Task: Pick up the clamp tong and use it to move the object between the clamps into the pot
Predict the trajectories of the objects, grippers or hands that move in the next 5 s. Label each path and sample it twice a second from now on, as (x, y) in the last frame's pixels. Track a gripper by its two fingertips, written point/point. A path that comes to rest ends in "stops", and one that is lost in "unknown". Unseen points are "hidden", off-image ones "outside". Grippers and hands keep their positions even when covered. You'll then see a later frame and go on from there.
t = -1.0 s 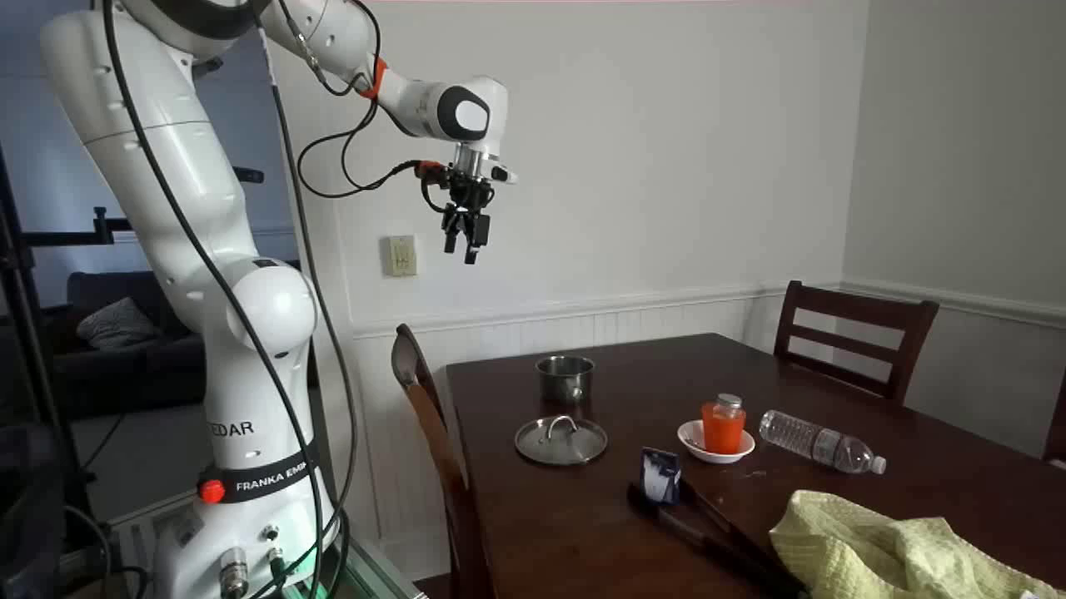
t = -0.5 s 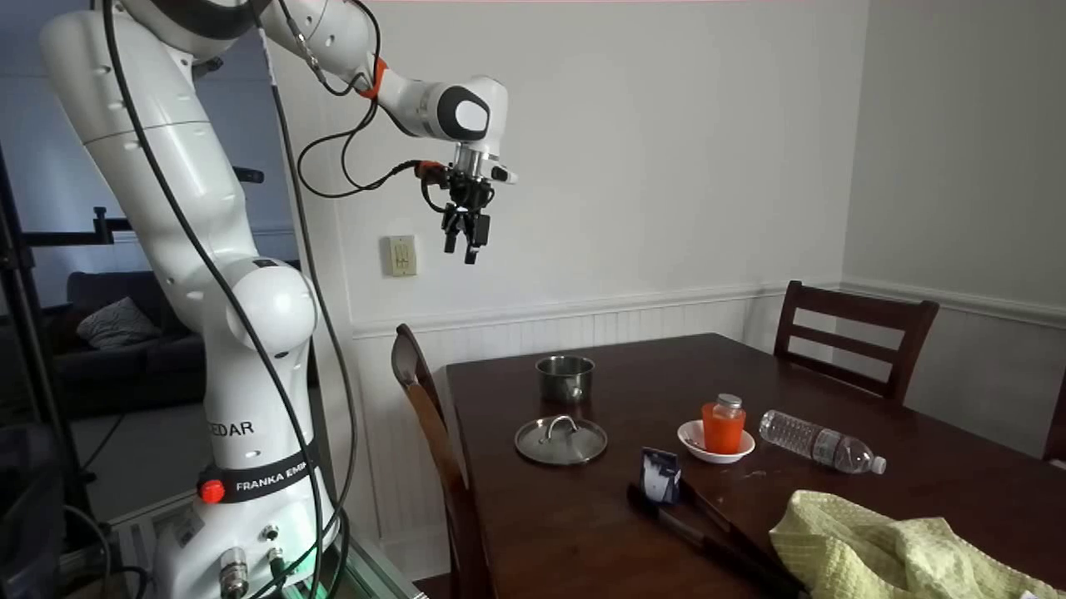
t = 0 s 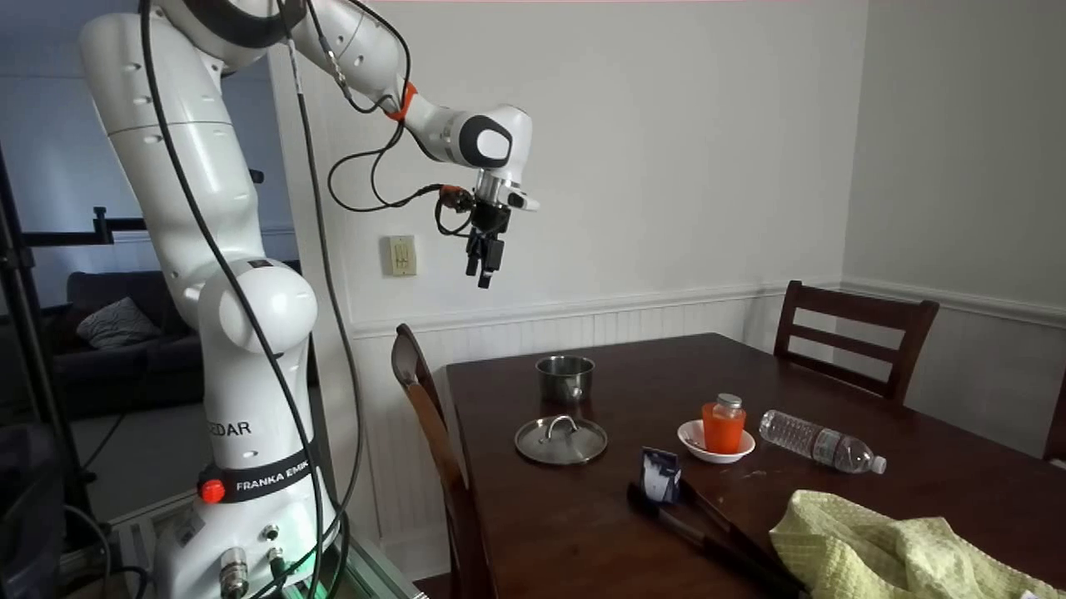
black tongs: (716, 534) (716, 534) (716, 534) (716, 534) (716, 534) (716, 534) (716, 534) (716, 534) (716, 535) (715, 526) (707, 479)
small blue and white packet: (660, 476) (660, 476) (660, 476) (660, 476) (660, 476) (660, 476) (660, 476) (660, 476) (659, 478) (658, 477) (659, 450)
gripper: (483, 287)/(472, 276) (516, 345)/(517, 332) (510, 361)/(525, 347) (516, 361)/(533, 345) (620, 398)/(638, 370) (688, 471)/(721, 436) (690, 497)/(730, 465) (699, 529)/(738, 501) (731, 583)/(772, 554) (755, 578)/(776, 564) (756, 511)/(771, 501)

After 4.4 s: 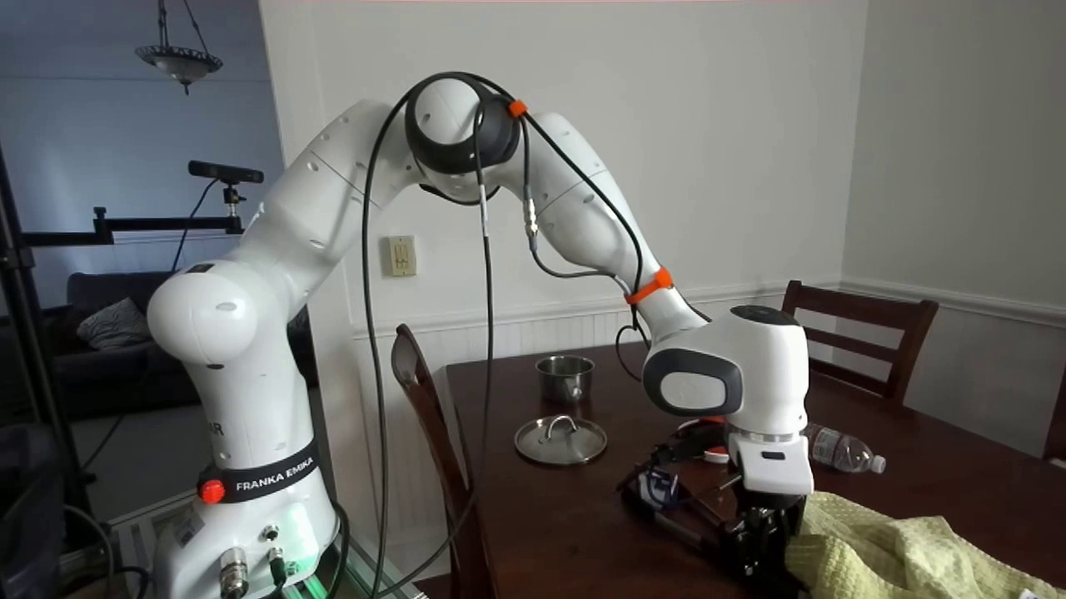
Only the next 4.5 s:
black tongs: (716, 536) (708, 488) (700, 441) (687, 393) (660, 349) (634, 325) (616, 334) (604, 338) (600, 346) (607, 369)
small blue and white packet: (658, 483) (659, 455) (659, 428) (653, 394) (628, 352) (604, 329) (591, 335) (579, 338) (569, 355) (563, 369)
gripper: (750, 585)/(775, 567) (759, 526)/(773, 516) (727, 441)/(742, 433) (709, 401)/(726, 394) (676, 335)/(688, 327) (662, 323)/(673, 316) (626, 333)/(637, 327) (620, 335)/(630, 330) (611, 338)/(622, 333) (613, 335)/(622, 331)

